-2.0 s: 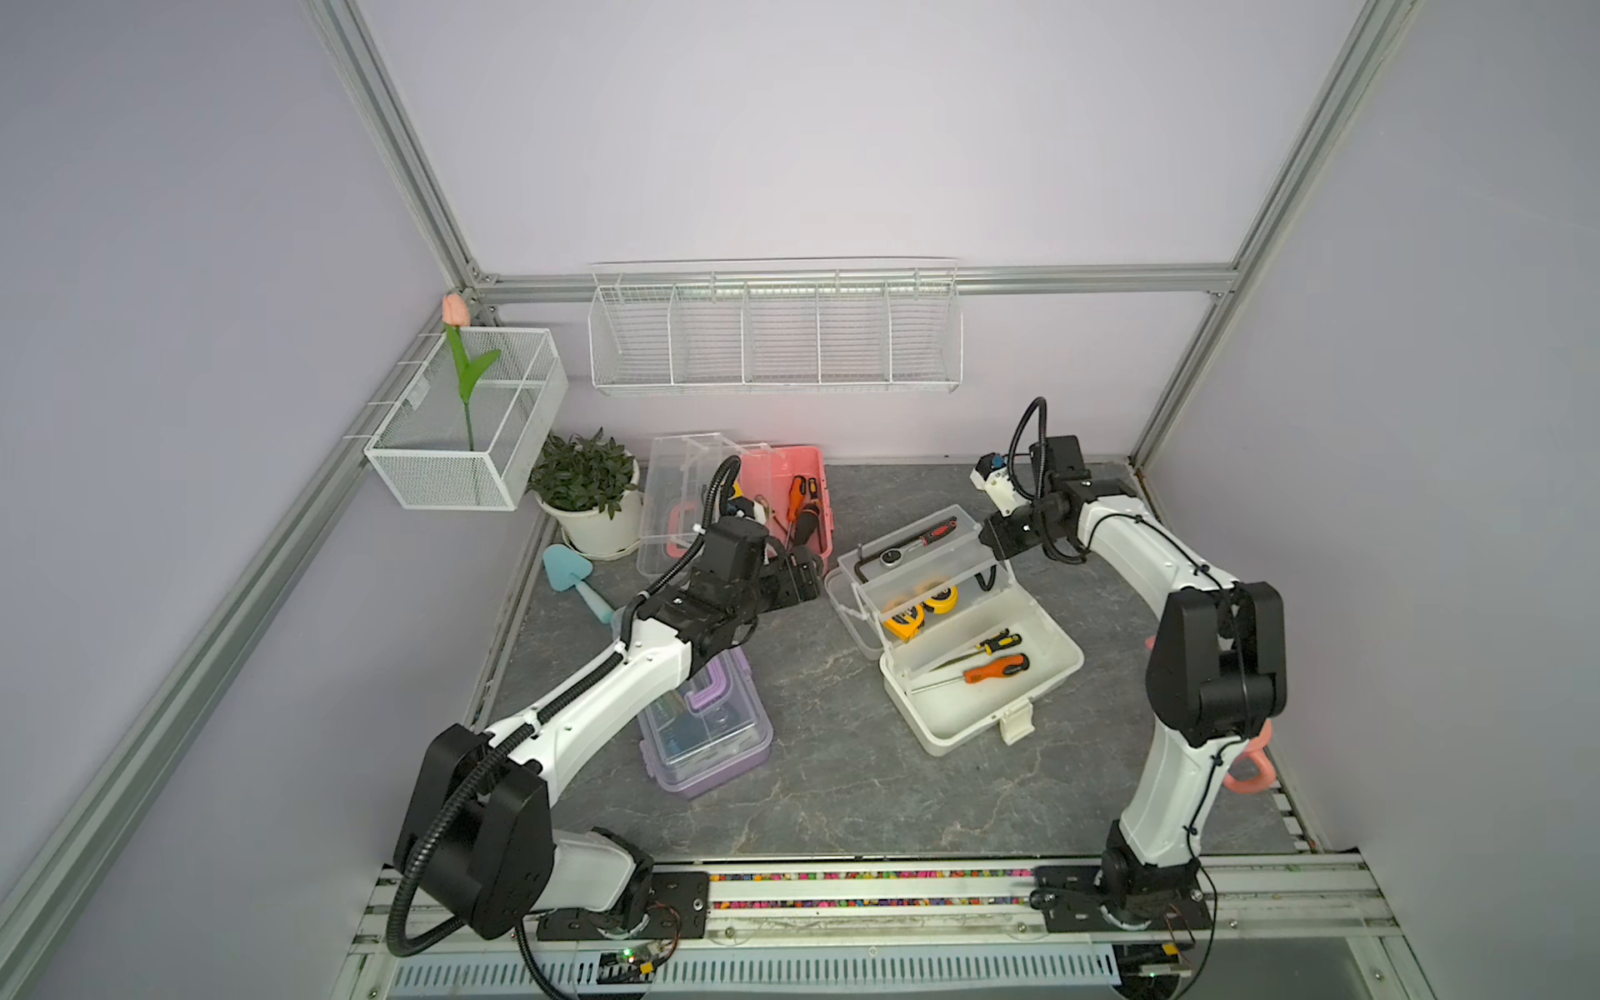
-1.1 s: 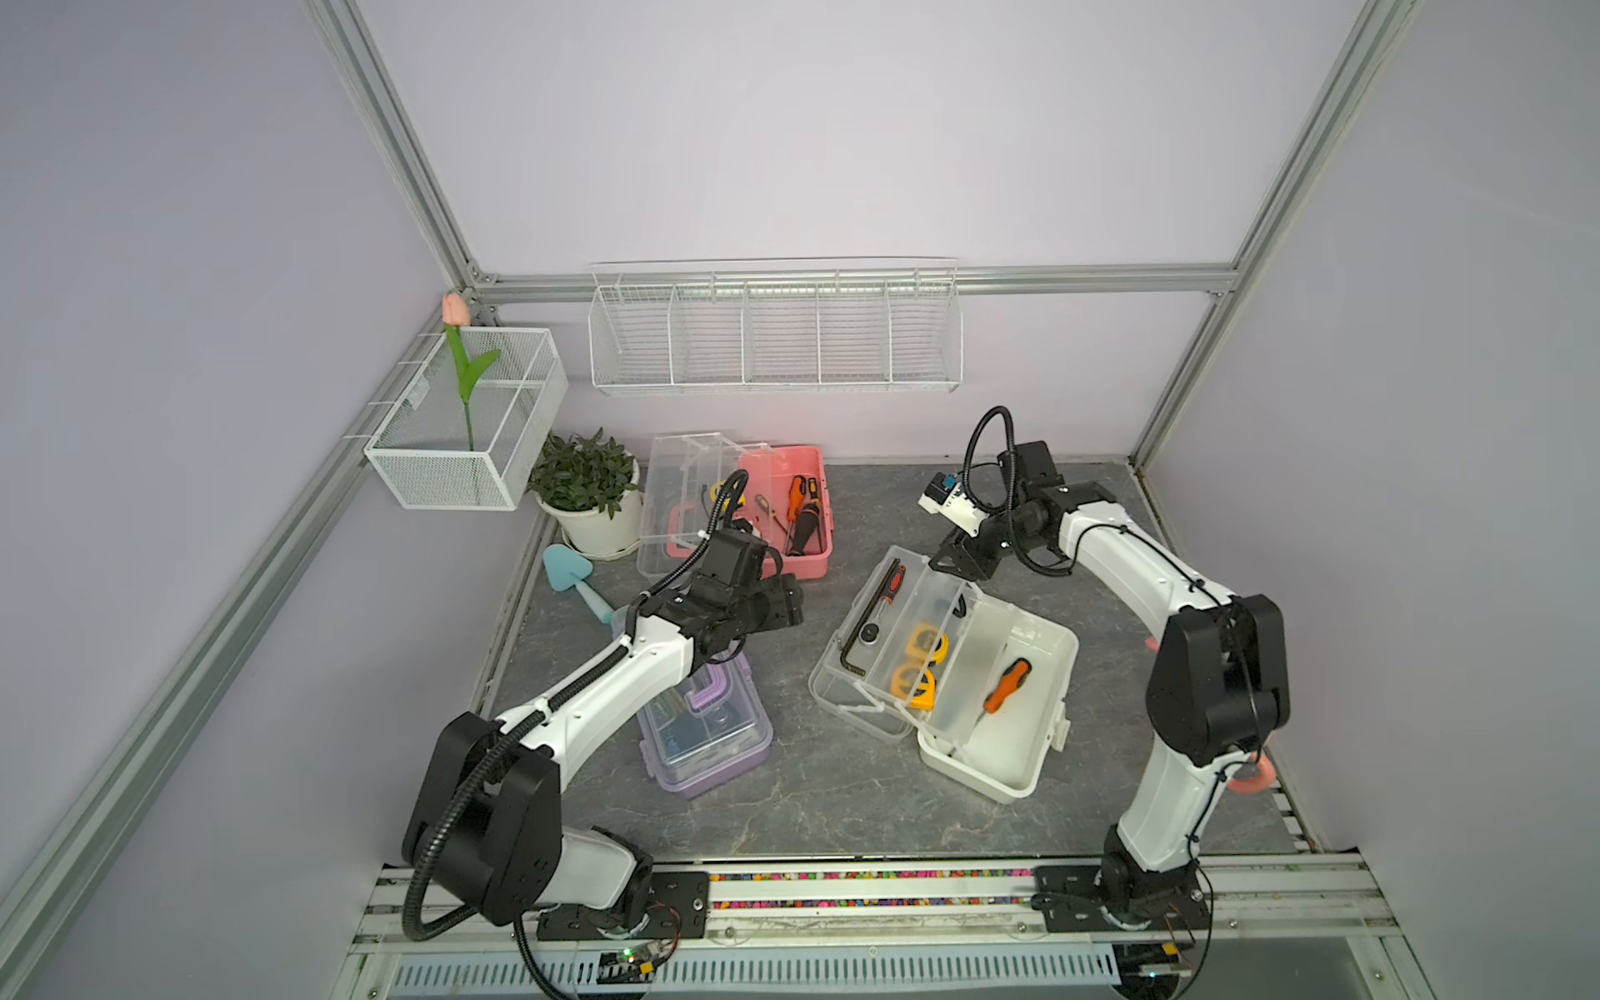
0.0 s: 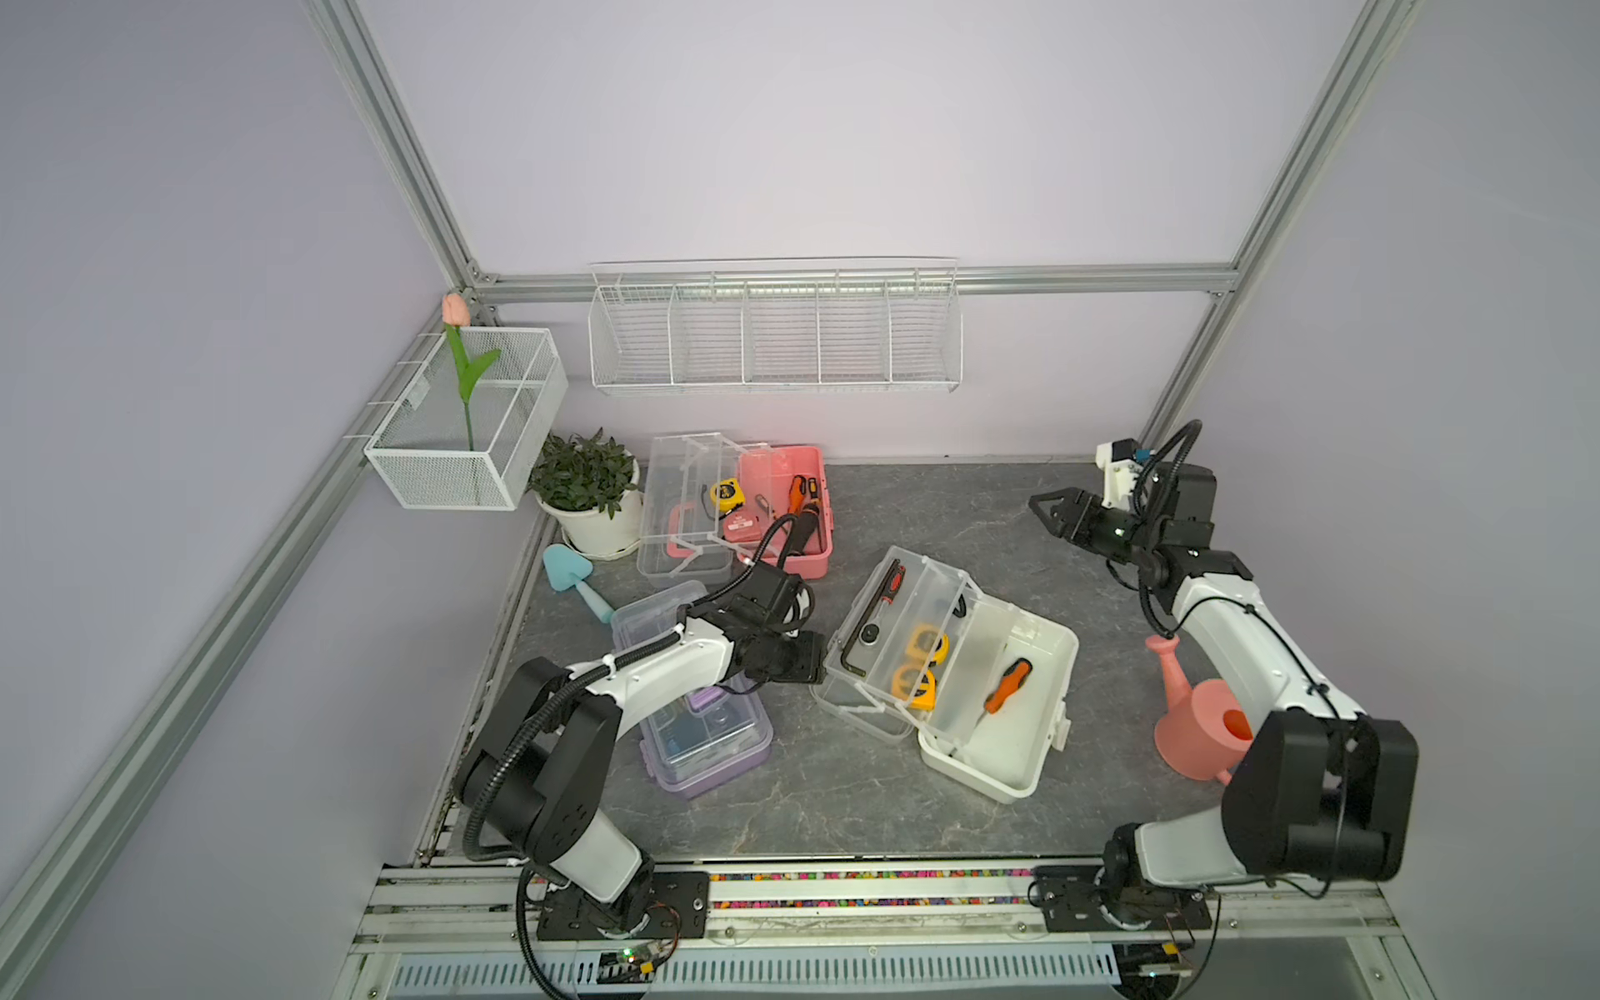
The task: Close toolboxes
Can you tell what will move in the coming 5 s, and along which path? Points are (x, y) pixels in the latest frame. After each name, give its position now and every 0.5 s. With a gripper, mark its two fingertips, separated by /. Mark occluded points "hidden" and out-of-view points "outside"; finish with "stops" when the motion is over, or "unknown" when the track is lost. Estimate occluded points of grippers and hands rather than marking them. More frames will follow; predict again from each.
white toolbox with clear lid: (948, 670) (948, 671) (941, 666) (924, 647) (927, 639) (923, 630) (905, 622) stops
robot's left gripper: (795, 667)/(831, 667) (810, 679)/(829, 680) (809, 667)/(814, 668) (785, 634)/(790, 636) (817, 598)/(823, 602) (858, 596)/(864, 601) (888, 607)/(896, 613) (942, 636)/(951, 643) (955, 642)/(964, 649) (934, 620)/(951, 630) (888, 597)/(922, 609)
robot's right gripper: (1030, 501)/(1051, 511) (1035, 521)/(1071, 540) (1027, 525)/(1062, 543) (1005, 603)/(1051, 616) (1016, 664)/(1039, 672) (1003, 665)/(1020, 673) (967, 643)/(981, 649) (960, 640)/(975, 646) (959, 639)/(975, 645) (964, 631)/(988, 639) (975, 655)/(1006, 660)

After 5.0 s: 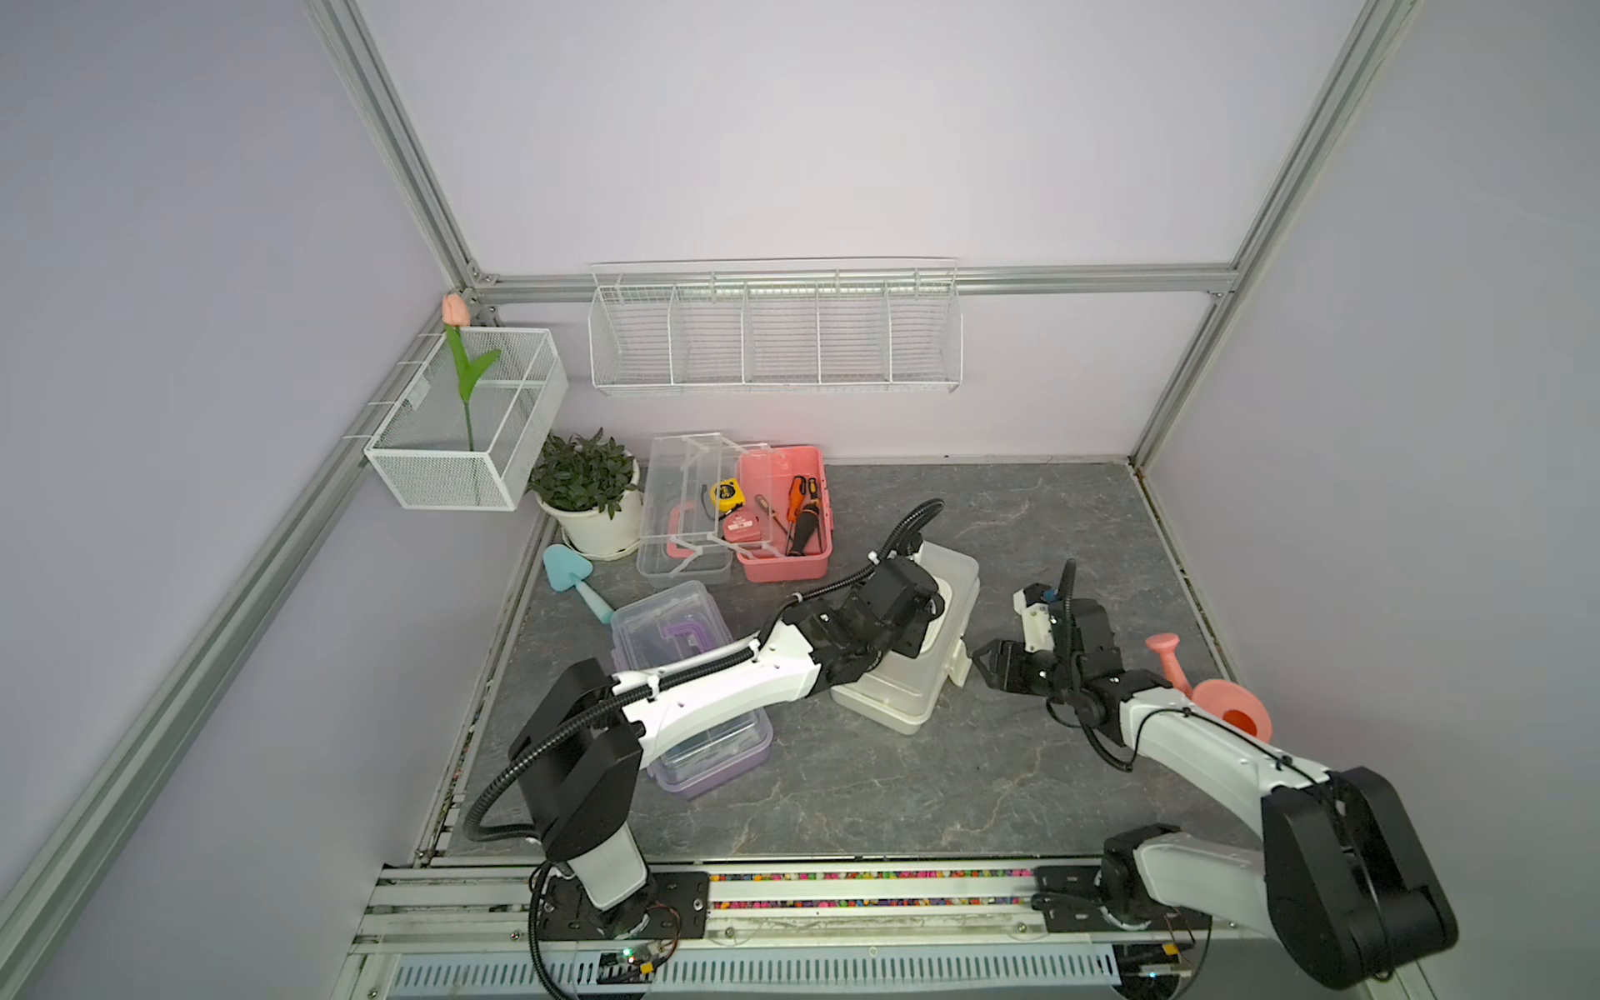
robot's left gripper: (889, 596)/(922, 608) (879, 589)/(912, 598) (873, 574)/(910, 582) (853, 546)/(893, 554) (848, 571)/(886, 579) stops
robot's right gripper: (974, 657)/(1005, 661) (951, 671)/(990, 659) (929, 680)/(965, 661) (890, 687)/(924, 660) (897, 700)/(932, 671) (907, 691)/(931, 673) (920, 694)/(943, 675) (922, 693)/(944, 674) (924, 694)/(947, 673) (911, 661)/(936, 640) (904, 661)/(927, 642)

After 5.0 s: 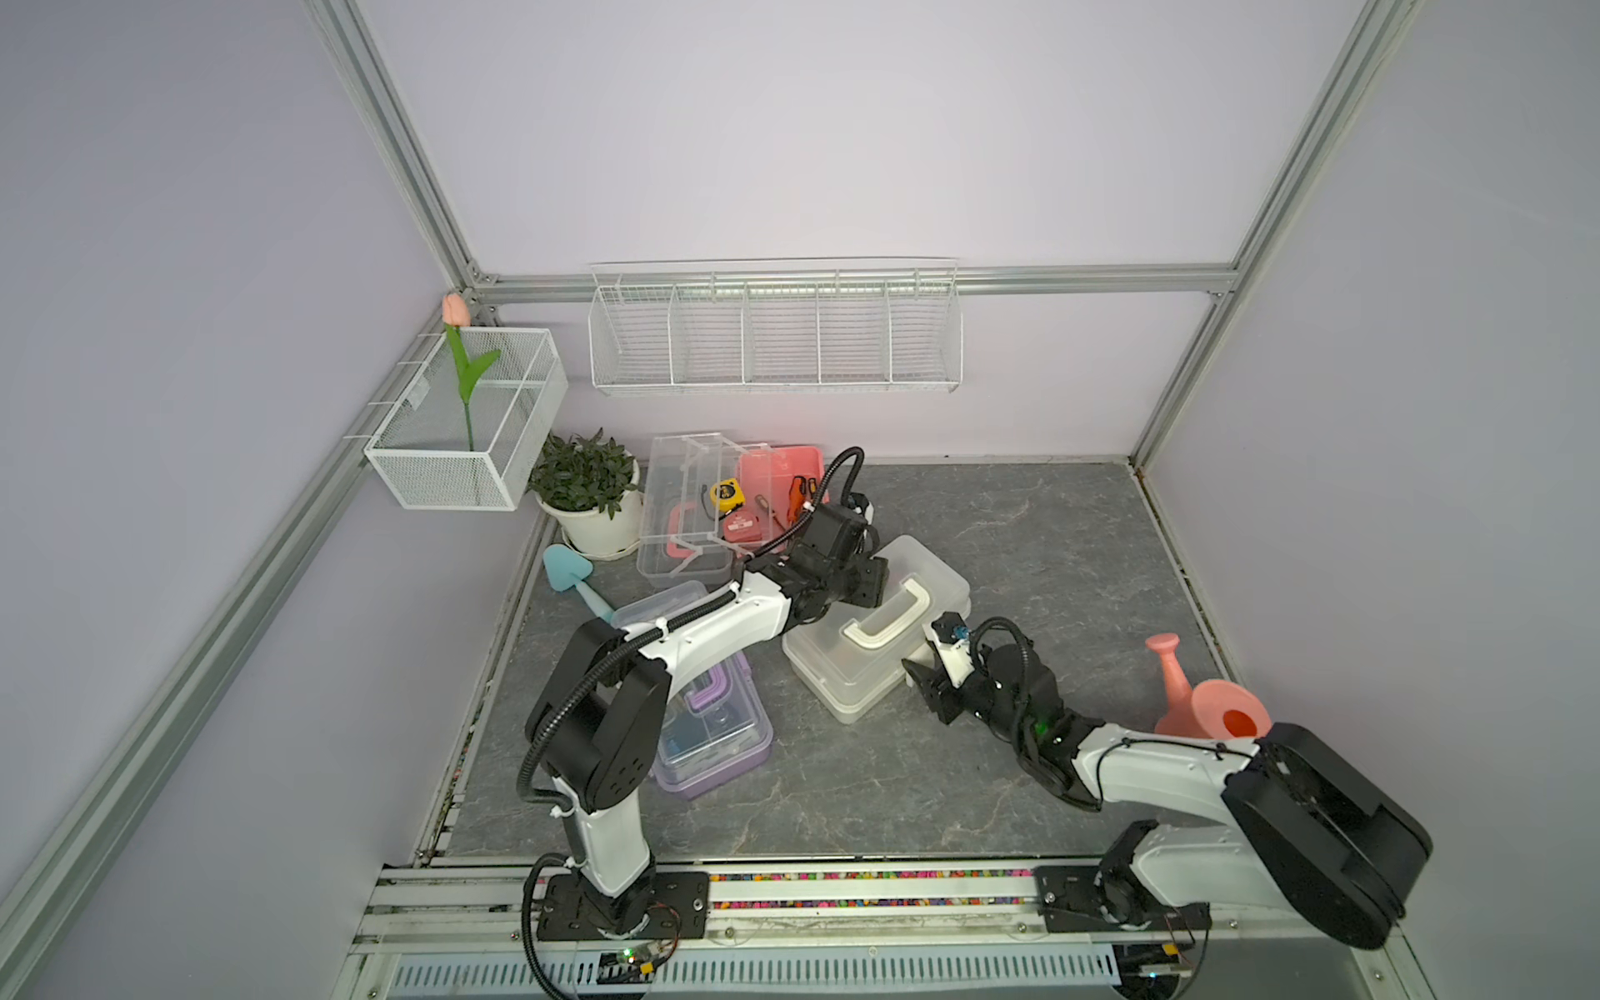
robot's left gripper: (852, 571)/(888, 579) (849, 569)/(885, 577) (842, 571)/(884, 579) (834, 580)/(874, 584) (833, 581)/(872, 584) (840, 578)/(873, 580) (845, 574)/(875, 576) (826, 583)/(867, 584) (732, 562)/(790, 545) (672, 579)/(726, 548) (679, 580)/(730, 548)
robot's right gripper: (904, 661)/(927, 642) (900, 660)/(929, 637) (929, 641)/(962, 624) (938, 650)/(959, 656) (915, 657)/(930, 666) (910, 655)/(923, 665) (910, 651)/(921, 660) (935, 616)/(959, 623) (842, 626)/(879, 604) (790, 677)/(821, 627) (804, 652)/(834, 609)

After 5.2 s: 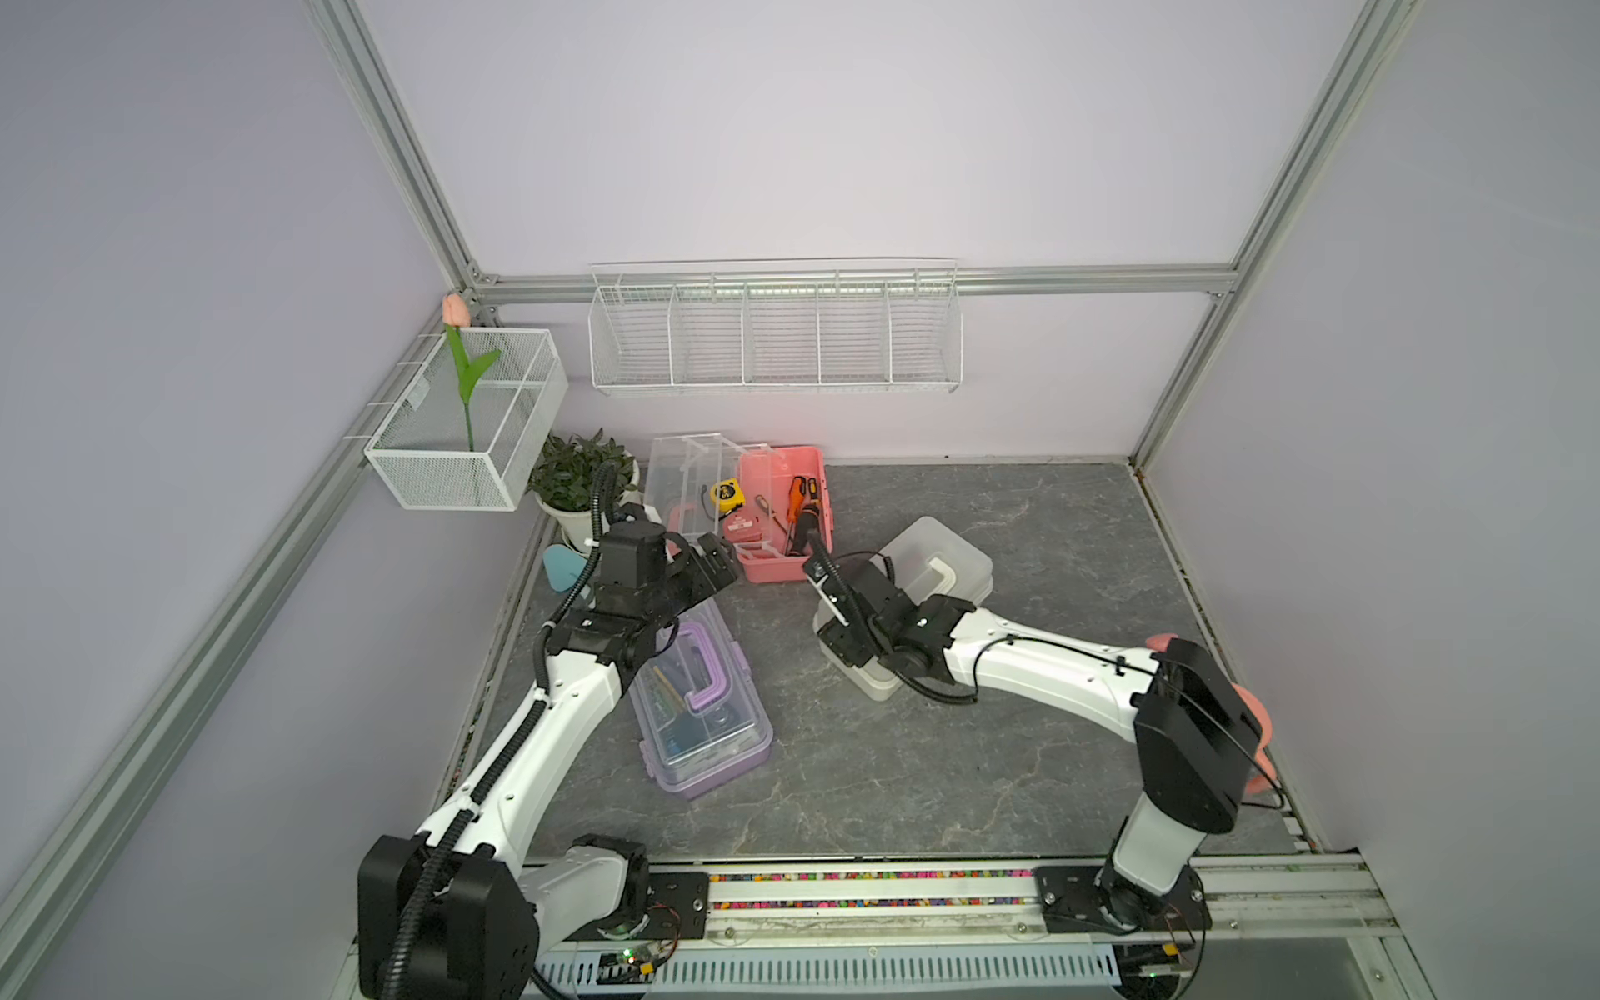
white toolbox with clear lid: (903, 607) (990, 557) (1030, 550) stops
pink toolbox with clear lid: (737, 510) (737, 510) (737, 510) (737, 510) (737, 510) (740, 511) (756, 517) (808, 542) (830, 570) stops
robot's left gripper: (680, 579)/(730, 547) (685, 580)/(735, 548) (689, 583)/(738, 550) (679, 578)/(731, 547) (676, 581)/(729, 552) (677, 582)/(730, 553) (677, 583)/(730, 555) (678, 586)/(731, 558) (691, 595)/(740, 568) (791, 627)/(840, 611) (807, 652)/(858, 635)
robot's right gripper: (835, 627)/(870, 592) (935, 575)/(979, 560) (962, 554)/(1008, 542) (847, 543)/(882, 532) (812, 533)/(840, 528) (822, 538)/(837, 535) (847, 538)/(854, 538) (907, 578)/(913, 578) (928, 608)/(940, 607) (920, 609)/(943, 606) (936, 575)/(985, 571)

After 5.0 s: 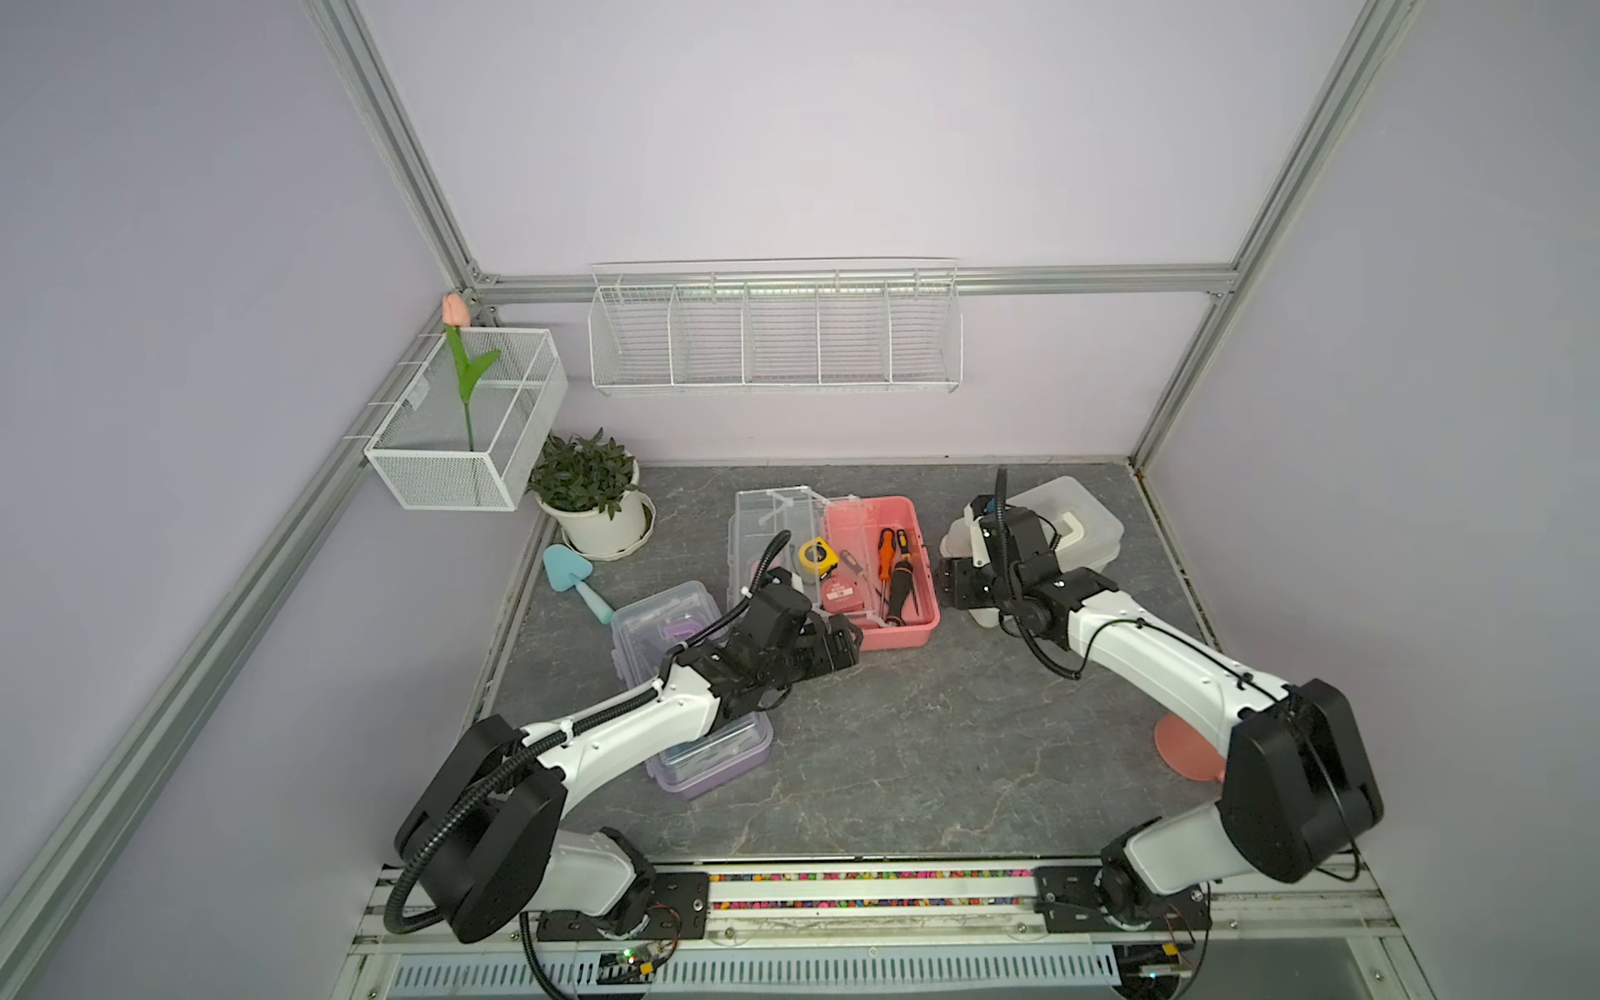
purple toolbox with clear lid: (692, 690) (670, 702) (617, 709) (598, 709) stops
robot's left gripper: (809, 651)/(859, 634) (764, 672)/(820, 650) (690, 662)/(745, 635) (683, 635)/(718, 615) (701, 616)/(729, 598) (713, 626)/(735, 612) (729, 634)/(739, 628) (712, 619)/(716, 618) (718, 578)/(723, 578) (741, 557)/(746, 557) (813, 554)/(820, 556)
robot's right gripper: (936, 575)/(981, 572) (935, 575)/(987, 572) (935, 575)/(990, 571) (941, 579)/(985, 576) (946, 577)/(986, 576) (945, 578)/(985, 576) (945, 579)/(985, 577) (945, 581)/(980, 580) (926, 604)/(935, 604) (910, 614)/(915, 614) (897, 618)/(902, 618)

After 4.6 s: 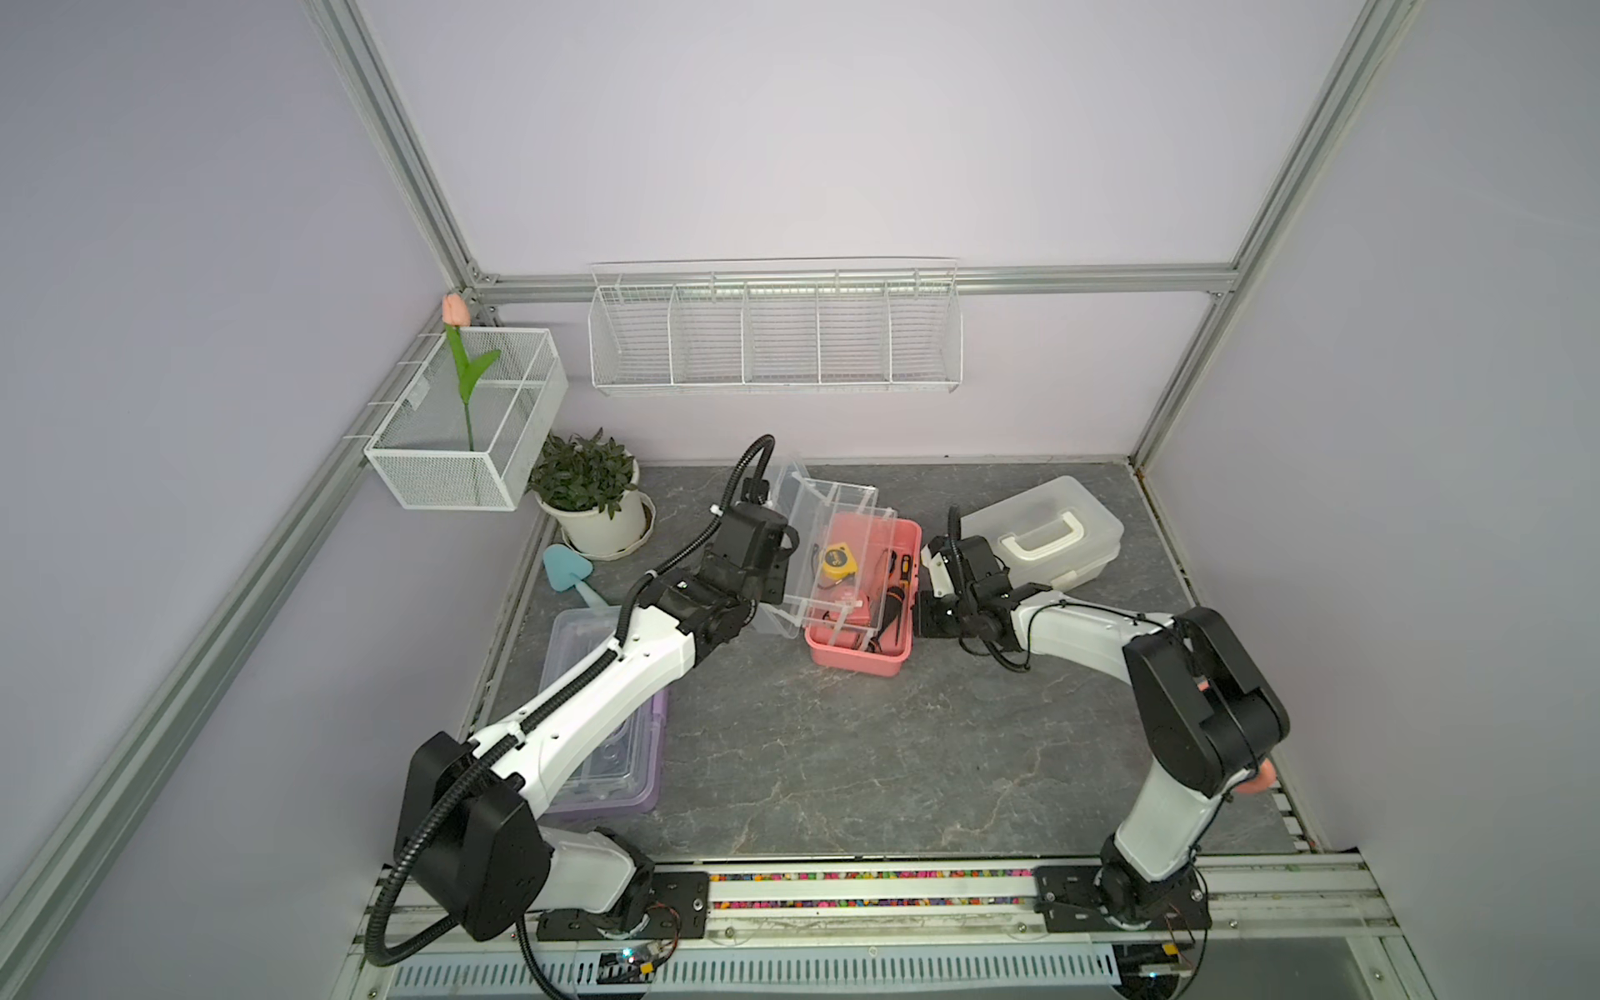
pink toolbox with clear lid: (843, 570) (850, 572) (840, 577) (839, 581) (837, 584) (837, 586) (834, 602) (821, 630) (812, 642) stops
robot's left gripper: (755, 553)/(760, 554) (837, 562)/(845, 564) (870, 589)/(889, 594) (834, 530)/(877, 532) (864, 476)/(914, 483) (882, 484)/(923, 494) (894, 510)/(920, 519) (885, 546)/(916, 555) (838, 544)/(881, 552) (812, 570)/(855, 575) (812, 568)/(854, 572)
robot's right gripper: (907, 617)/(912, 617) (892, 617)/(898, 617) (881, 610)/(888, 610) (905, 598)/(917, 598) (906, 605)/(930, 604) (909, 607)/(934, 605) (920, 621)/(949, 613) (905, 646)/(932, 627) (873, 692)/(896, 659) (856, 699)/(881, 662) (848, 681)/(867, 654)

